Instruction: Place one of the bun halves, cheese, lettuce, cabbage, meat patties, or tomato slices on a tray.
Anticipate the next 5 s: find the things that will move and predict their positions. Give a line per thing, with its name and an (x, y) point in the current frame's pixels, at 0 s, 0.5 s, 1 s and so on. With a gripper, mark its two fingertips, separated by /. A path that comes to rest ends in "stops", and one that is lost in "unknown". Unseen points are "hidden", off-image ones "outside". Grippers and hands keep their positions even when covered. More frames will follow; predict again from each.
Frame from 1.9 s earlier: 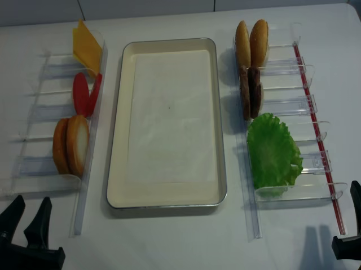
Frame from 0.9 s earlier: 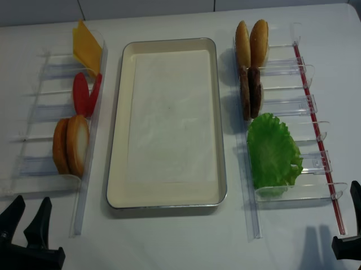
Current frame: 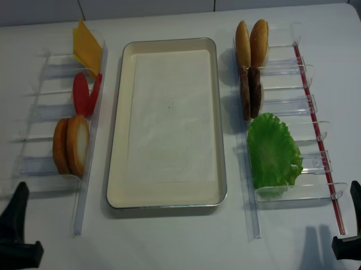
left gripper: (0, 182)/(23, 182) outside outside outside outside outside outside (35, 168)/(57, 165) (42, 150)/(67, 148) (52, 136)/(80, 134) (58, 138)/(86, 136)
right gripper: (355, 181)/(360, 180) (355, 181)/(360, 180) (355, 181)/(360, 180) (360, 175)/(360, 175) outside outside outside outside outside outside outside

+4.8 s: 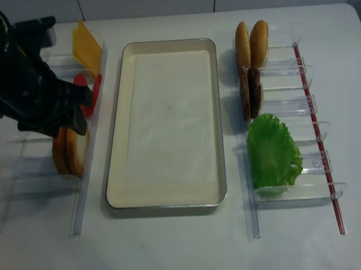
bun half with pale cut face: (78, 145) (78, 145) (78, 145) (77, 145) (77, 145) (77, 145) (81, 125) (95, 113) (133, 123) (160, 134) (171, 140)
brown bun half: (63, 146) (63, 146) (63, 146) (62, 147) (62, 147) (61, 147) (67, 147) (72, 147) stops
left gripper: (56, 137)/(84, 134) (60, 140)/(88, 137) (63, 143)/(90, 142) (63, 144)/(86, 143) (63, 145)/(81, 145) (63, 145)/(76, 145) (64, 126)/(78, 126) (76, 117)/(90, 115) (115, 129)/(126, 124) (145, 141)/(154, 134) (158, 146)/(166, 140)

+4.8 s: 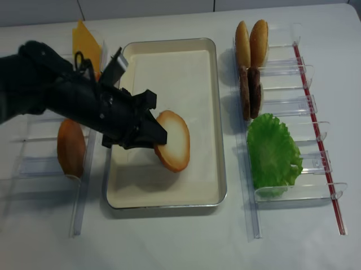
bun half with pale cut face: (172, 141) (171, 139) (171, 138) (170, 138) (173, 142) (171, 146) stops
left gripper: (158, 147)/(166, 140) (158, 146)/(166, 139) (157, 144)/(166, 138) (157, 144)/(165, 138) (155, 149)/(165, 142) (139, 151)/(157, 144) (119, 134)/(141, 130) (95, 122)/(120, 122) (67, 146)/(94, 147) (32, 193)/(59, 191) (2, 236)/(23, 238)

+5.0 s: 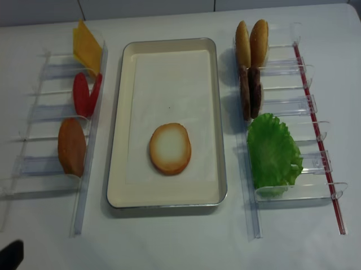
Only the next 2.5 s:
left gripper: (0, 240)/(20, 241) (0, 247)/(5, 254) (5, 243)/(29, 256) (0, 237)/(21, 248) (0, 235)/(17, 246) (0, 235)/(17, 246)

